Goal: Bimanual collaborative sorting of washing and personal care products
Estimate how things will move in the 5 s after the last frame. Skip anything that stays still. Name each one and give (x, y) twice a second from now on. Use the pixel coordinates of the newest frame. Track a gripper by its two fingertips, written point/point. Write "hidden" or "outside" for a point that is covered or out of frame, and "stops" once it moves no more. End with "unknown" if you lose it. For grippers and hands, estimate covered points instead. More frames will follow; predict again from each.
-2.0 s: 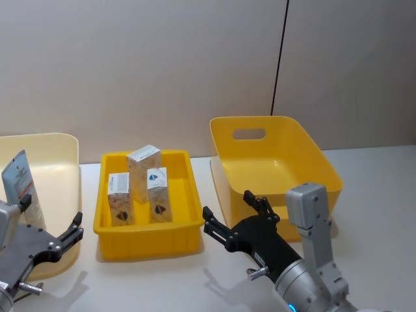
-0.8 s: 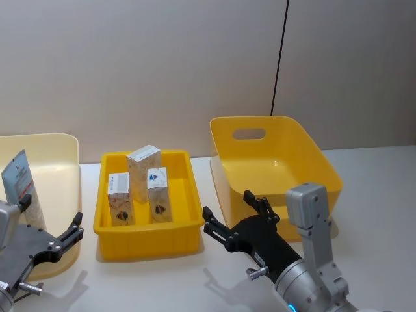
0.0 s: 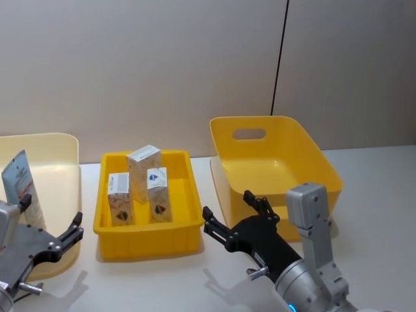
robot's left gripper: (26, 194)/(75, 211) (26, 194)/(75, 211) (26, 194)/(75, 211) (26, 194)/(75, 211) (26, 194)/(75, 211) (25, 194)/(75, 211) outside/(50, 210) outside/(32, 207) outside/(36, 199) (3, 178)/(47, 187) (16, 173)/(47, 180)

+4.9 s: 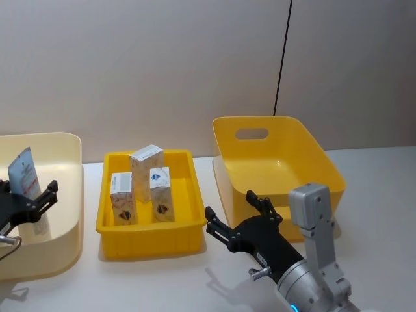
blue and white cleanser tube: (30, 192) (35, 191) (31, 187) (25, 169) (41, 163) (71, 167) (102, 175) (118, 180) (123, 182) stops
robot's left gripper: (13, 173)/(48, 181) (25, 174)/(40, 177) (23, 171)/(34, 173) (9, 142)/(20, 144) (26, 129)/(36, 133) (65, 135)/(73, 139) (107, 147)/(114, 152) (121, 151)/(128, 157) (125, 153)/(132, 159) stops
robot's right gripper: (205, 212)/(245, 195) (205, 212)/(245, 195) (205, 212)/(245, 195) (205, 212)/(245, 195) (205, 212)/(245, 195) (205, 212)/(245, 195) (204, 213)/(244, 195) (196, 222)/(234, 200) (186, 226)/(223, 200) (161, 222)/(198, 194) (122, 218)/(159, 189)

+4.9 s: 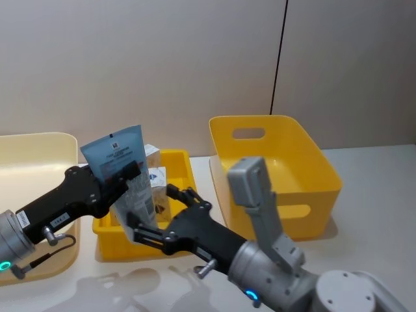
blue and white cleanser tube: (125, 183) (125, 183) (122, 185) (123, 187) (156, 172) (189, 158) (222, 145) (255, 133) (288, 122) (306, 120) (301, 138)
robot's left gripper: (127, 153)/(133, 159) (127, 153)/(133, 159) (127, 153)/(133, 159) (124, 148)/(140, 163) (119, 144)/(144, 168) stops
robot's right gripper: (129, 218)/(167, 189) (102, 217)/(138, 187) (98, 211)/(123, 190) (97, 209)/(117, 192) (102, 206)/(120, 192) (143, 187)/(161, 175) (205, 144)/(224, 135) (261, 109)/(281, 102) (285, 115)/(305, 110) (284, 130)/(304, 125) (277, 135)/(308, 128)

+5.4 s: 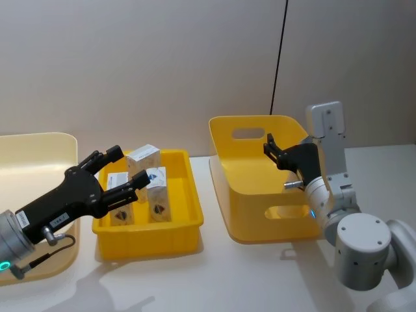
robot's left gripper: (119, 144)/(144, 168) (119, 144)/(144, 168) (119, 144)/(144, 168) (115, 150)/(143, 174) (102, 166)/(136, 188) (84, 179)/(122, 199) (60, 188)/(103, 207) (33, 193)/(81, 211) (26, 194)/(76, 212) stops
robot's right gripper: (272, 138)/(313, 129) (272, 138)/(313, 129) (264, 130)/(306, 120) (245, 121)/(287, 108) (233, 147)/(274, 133) (211, 198)/(251, 182) (205, 212)/(245, 195) (201, 211)/(241, 193) (189, 201)/(227, 181) (176, 195)/(213, 174) (158, 198)/(193, 177)

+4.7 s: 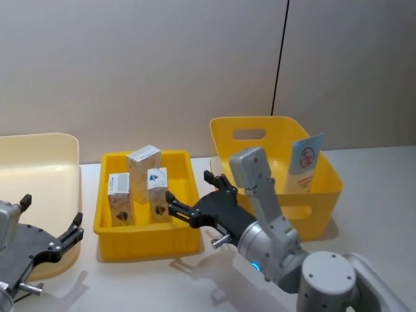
beige soap box with blue logo: (159, 194) (159, 194) (159, 194) (159, 194) (162, 194) (162, 194) (162, 194) (162, 193) (184, 163) (205, 132) (226, 102)
robot's right gripper: (168, 196)/(205, 175) (154, 199)/(190, 178) (148, 200)/(185, 180) (145, 198)/(183, 179) (147, 192)/(185, 174) (146, 186)/(181, 170) (152, 181)/(172, 172) (154, 179)/(170, 172) (159, 159)/(175, 152) (173, 123)/(191, 116) (218, 84)/(237, 78)

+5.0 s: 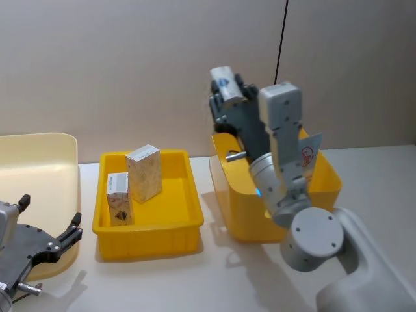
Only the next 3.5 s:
beige soap box with blue logo: (226, 102) (246, 113) (266, 124) (269, 144) (263, 161) (255, 182) (246, 183) (246, 183)
robot's right gripper: (218, 84)/(237, 78) (264, 87)/(285, 83) (267, 106)/(287, 102) (264, 126)/(282, 122) (255, 144)/(273, 140) (246, 150)/(274, 144) (238, 154)/(280, 144) (231, 149)/(274, 138)

